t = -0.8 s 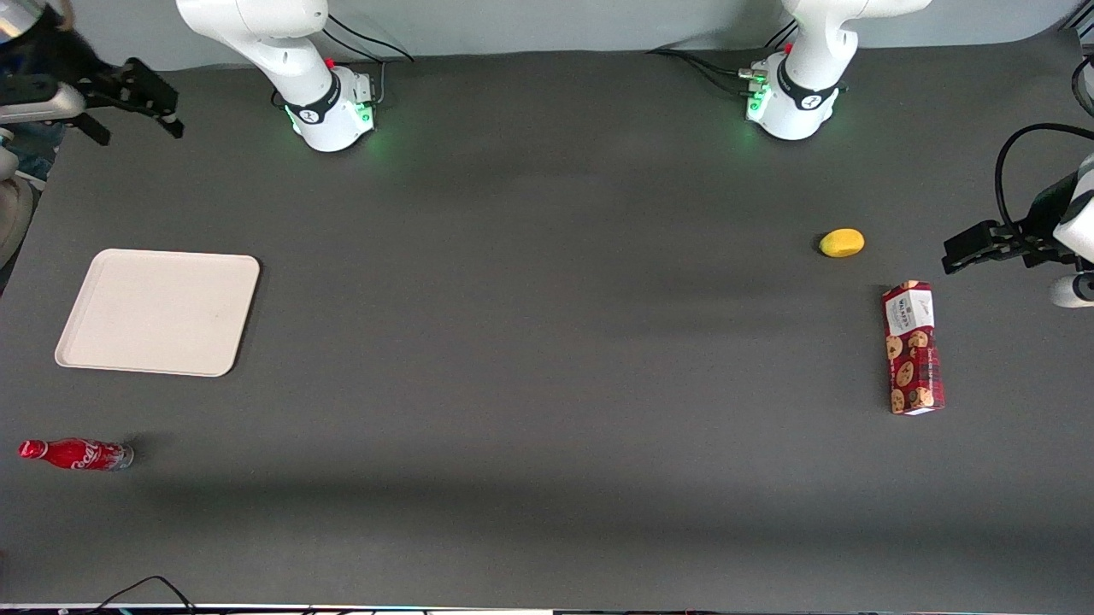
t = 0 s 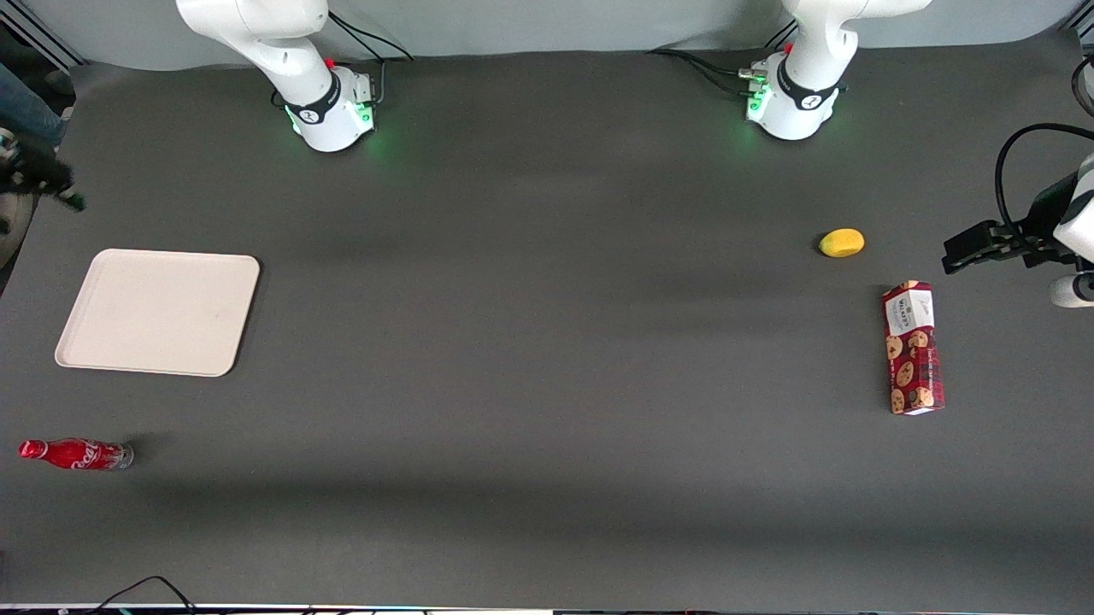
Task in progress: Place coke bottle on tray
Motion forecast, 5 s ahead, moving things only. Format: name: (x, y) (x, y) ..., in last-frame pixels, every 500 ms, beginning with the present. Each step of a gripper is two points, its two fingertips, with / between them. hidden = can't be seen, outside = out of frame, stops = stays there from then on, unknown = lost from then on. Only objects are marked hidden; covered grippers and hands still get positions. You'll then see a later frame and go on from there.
red coke bottle: (80, 454) (80, 454) (80, 454) (80, 454) (80, 454) (80, 454) (80, 454) (80, 454) (80, 447) (76, 371) (70, 307)
gripper: (12, 229)/(80, 207) outside/(22, 317) outside/(9, 375) (2, 461)/(56, 414) outside/(54, 418) (8, 469)/(60, 424) (17, 470)/(62, 430) (35, 460)/(53, 444) (32, 457)/(50, 440) outside/(17, 380) (21, 284)/(40, 270)

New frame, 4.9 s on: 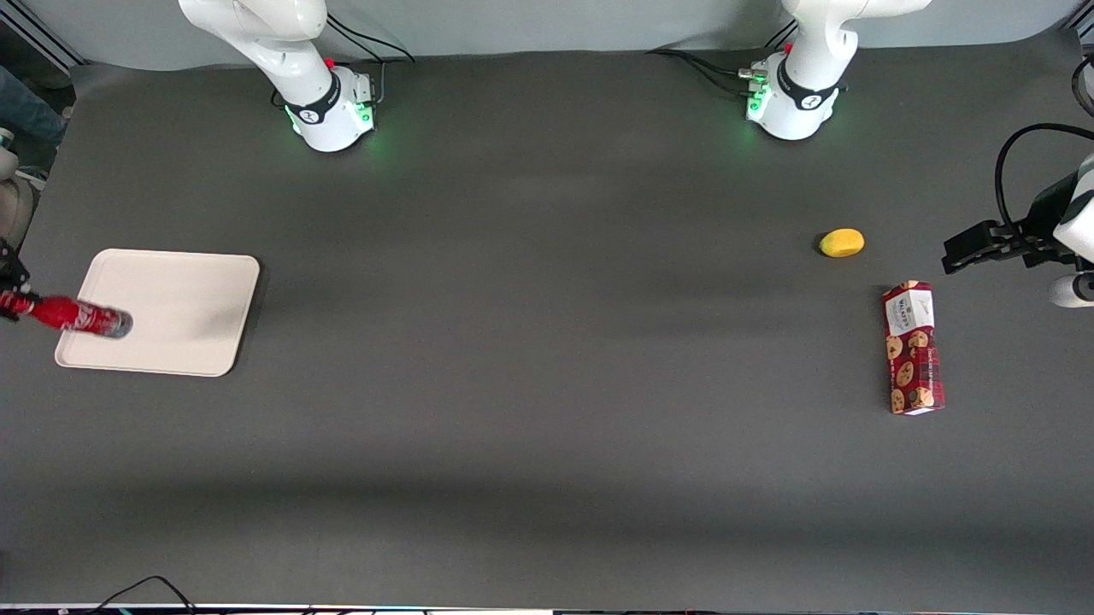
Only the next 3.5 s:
red coke bottle: (74, 314) (62, 287) (50, 261) (61, 270) (76, 278) (85, 272) stops
gripper: (18, 318)/(38, 303) (0, 199)/(21, 186) outside (44, 291)/(61, 280) (26, 283)/(50, 267) (9, 291)/(55, 258) outside/(44, 207) (93, 144)/(163, 129)

